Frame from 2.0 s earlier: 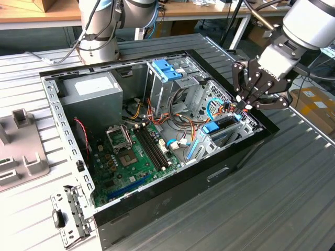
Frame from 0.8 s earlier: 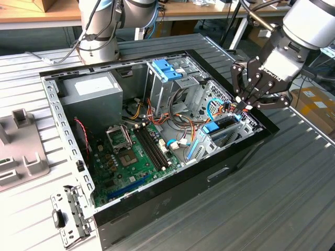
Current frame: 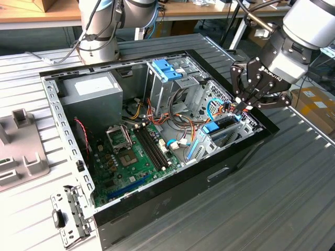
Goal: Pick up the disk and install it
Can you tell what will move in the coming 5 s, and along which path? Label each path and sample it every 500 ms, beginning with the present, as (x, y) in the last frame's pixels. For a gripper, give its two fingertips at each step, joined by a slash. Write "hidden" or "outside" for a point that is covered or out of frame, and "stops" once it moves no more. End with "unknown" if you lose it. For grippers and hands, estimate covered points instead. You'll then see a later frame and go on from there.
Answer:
gripper: (239, 109)/(239, 109) (239, 109)/(239, 109) (239, 110)/(239, 110) (239, 110)/(239, 110) (239, 110)/(239, 110) (235, 108)/(243, 112) (235, 108)/(243, 112) (238, 107)/(247, 111) (242, 106)/(250, 110) (245, 105)/(253, 109) (247, 105)/(255, 109)

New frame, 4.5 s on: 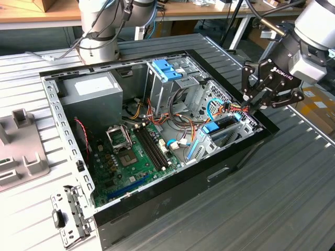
black SATA power connector: (249, 111) (249, 111) (249, 111) (249, 111) (249, 111) (249, 111) (248, 111) (248, 111) (247, 112) (246, 112) (242, 113)

